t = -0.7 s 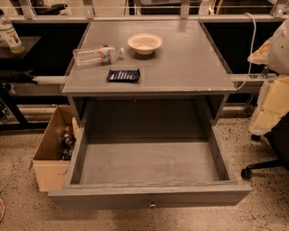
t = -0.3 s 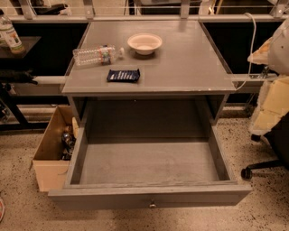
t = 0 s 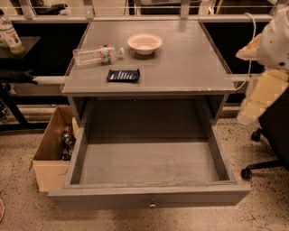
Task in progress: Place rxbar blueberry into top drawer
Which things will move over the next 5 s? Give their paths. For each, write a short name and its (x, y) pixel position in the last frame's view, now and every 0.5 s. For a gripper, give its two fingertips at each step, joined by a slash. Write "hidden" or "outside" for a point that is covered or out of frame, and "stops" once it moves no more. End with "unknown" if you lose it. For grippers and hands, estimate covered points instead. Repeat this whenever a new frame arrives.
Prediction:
robot gripper: (242, 121)/(237, 55) (219, 108)/(215, 48) (199, 95)/(196, 41) (189, 88)/(190, 36) (174, 81)/(178, 33) (157, 75)/(164, 31) (139, 69)/(149, 28) (131, 80)/(139, 42) (126, 92)/(134, 57) (125, 92)/(134, 62) (121, 86)/(128, 65)

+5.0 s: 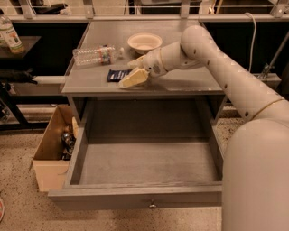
blue rxbar snack bar: (123, 76) (123, 75) (113, 74) (99, 76) (87, 82) (82, 119) (78, 157) (92, 164) (104, 161) (111, 155) (114, 161)
robot gripper: (121, 86)/(128, 65) (119, 80)/(124, 67) (109, 78)/(112, 66) (95, 81)/(98, 66) (84, 88)/(86, 72) (79, 125)/(82, 109) (74, 162)/(78, 146) (87, 170)/(91, 155) (99, 166)/(103, 152) (106, 161)/(110, 147) (108, 164)/(115, 141)

